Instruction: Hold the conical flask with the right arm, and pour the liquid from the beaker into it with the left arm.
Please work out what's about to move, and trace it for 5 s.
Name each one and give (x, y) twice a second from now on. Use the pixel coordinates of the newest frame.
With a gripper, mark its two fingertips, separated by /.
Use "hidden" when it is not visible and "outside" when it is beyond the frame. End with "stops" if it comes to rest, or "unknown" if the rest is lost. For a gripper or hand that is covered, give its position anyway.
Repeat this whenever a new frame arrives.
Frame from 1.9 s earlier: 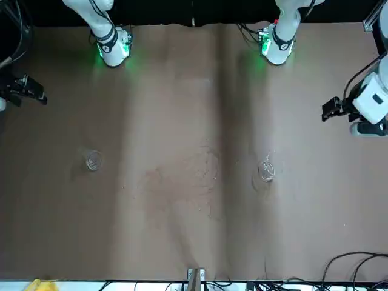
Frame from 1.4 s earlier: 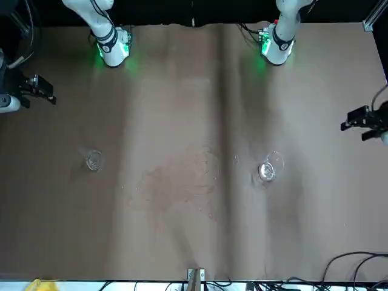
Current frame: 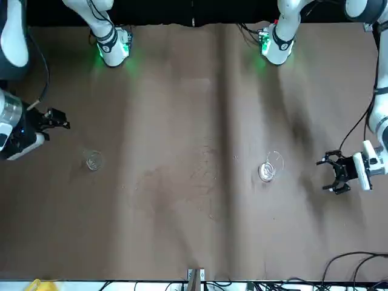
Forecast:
glass beaker: (270, 167) (270, 167) (270, 167) (268, 167) (267, 166) (266, 166) (264, 166) (262, 166) (258, 167) stops
left gripper: (70, 126)/(48, 137) (65, 125)/(50, 142) (60, 124)/(51, 147) (61, 121)/(59, 147) (70, 124)/(71, 148) (76, 127)/(76, 148) (80, 131)/(79, 150) (81, 133)/(80, 153) (81, 134)/(81, 155) (84, 137)/(83, 155) (87, 140)/(86, 156)
right gripper: (316, 164)/(323, 188) (303, 163)/(307, 187) (289, 163)/(292, 187) (276, 164)/(278, 188) (273, 162)/(275, 186) (270, 157)/(271, 180) (264, 156)/(265, 179) (261, 157)/(262, 180) (258, 158)/(258, 180) (256, 158)/(257, 180) (254, 159)/(255, 180)

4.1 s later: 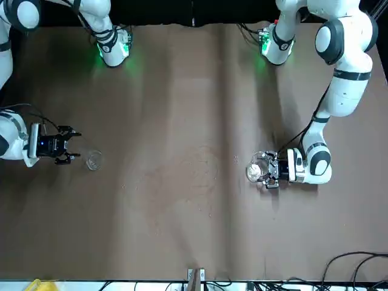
glass beaker: (258, 167) (256, 167) (255, 167) (255, 168) (255, 172) (251, 173) (243, 170) (234, 167) (229, 166) (227, 165) (225, 165)
left gripper: (81, 135)/(81, 155) (85, 138)/(84, 155) (88, 141)/(87, 156) (89, 144)/(88, 155) (88, 147)/(87, 155) (87, 149)/(86, 155) (86, 149)/(84, 155) (84, 149)/(83, 155) (84, 148)/(83, 155) (83, 147)/(82, 156) (82, 145)/(81, 157)
right gripper: (257, 158)/(258, 181) (256, 158)/(256, 180) (254, 159)/(255, 180) (254, 160)/(254, 181) (253, 163)/(254, 187) (251, 162)/(250, 189) (244, 158)/(242, 187) (237, 155)/(236, 184) (232, 154)/(231, 182) (229, 153)/(228, 181) (228, 152)/(227, 181)

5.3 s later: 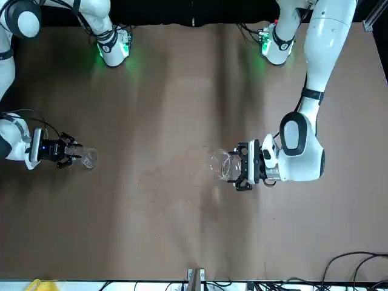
glass conical flask: (87, 157) (88, 157) (89, 156) (90, 155) (102, 158) (118, 161) (135, 163) (152, 165) (167, 165) (173, 162) (176, 159)
glass beaker: (226, 165) (227, 165) (227, 165) (227, 165) (222, 162) (215, 159) (206, 153) (196, 148) (187, 142) stops
left gripper: (82, 145)/(81, 157) (82, 145)/(81, 157) (83, 145)/(82, 157) (84, 145)/(83, 156) (95, 145)/(95, 157) (112, 149)/(112, 161) (131, 151)/(130, 163) (149, 152)/(148, 164) (167, 153)/(165, 165) (172, 149)/(171, 160) (177, 145)/(176, 156)
right gripper: (229, 153)/(227, 181) (230, 154)/(228, 182) (230, 154)/(229, 182) (230, 154)/(229, 182) (226, 149)/(225, 178) (219, 145)/(218, 174) (210, 140)/(209, 168) (202, 136)/(200, 163) (193, 131)/(192, 157) (192, 131)/(192, 157) (191, 133)/(193, 158)

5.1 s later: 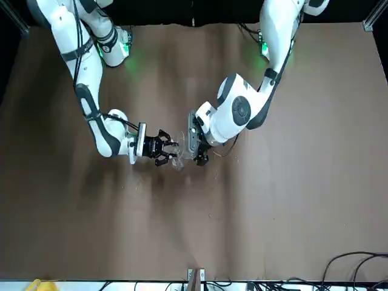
glass beaker: (187, 145) (188, 144) (189, 142) (190, 141) (191, 141) (192, 139) (193, 137) stops
right gripper: (190, 133)/(193, 159) (189, 133)/(194, 158) (187, 133)/(195, 156) (187, 133)/(197, 154) (187, 133)/(199, 154) (188, 133)/(201, 152) (186, 132)/(202, 151) (184, 131)/(201, 150) (182, 130)/(200, 149) stops

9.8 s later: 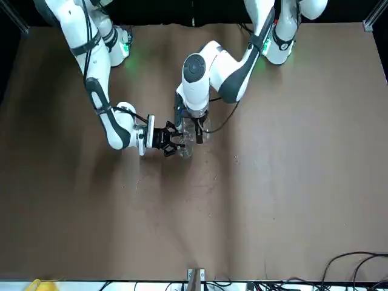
glass conical flask: (185, 149) (185, 149) (184, 149) (179, 153) (174, 156) (169, 160) (156, 164) (120, 168) (105, 166) (90, 164) (88, 163)
glass beaker: (196, 130) (191, 130) (190, 131) (215, 143) (241, 154) (258, 162) (265, 165) stops
left gripper: (183, 135)/(185, 146) (183, 134)/(185, 146) (183, 135)/(184, 146) (178, 139)/(178, 151) (174, 144)/(173, 156) (169, 148)/(167, 160) (156, 153)/(153, 164) (119, 157)/(116, 168) (102, 155)/(99, 166) (85, 153)/(82, 163) (83, 151)/(79, 165)
right gripper: (179, 126)/(199, 143) (180, 126)/(196, 143) (184, 128)/(196, 145) (213, 136)/(219, 158) (242, 145)/(241, 171) (260, 151)/(257, 178) (265, 154)/(264, 178) (267, 156)/(267, 178) (284, 156)/(286, 180) (301, 157)/(304, 182) (307, 147)/(315, 173)

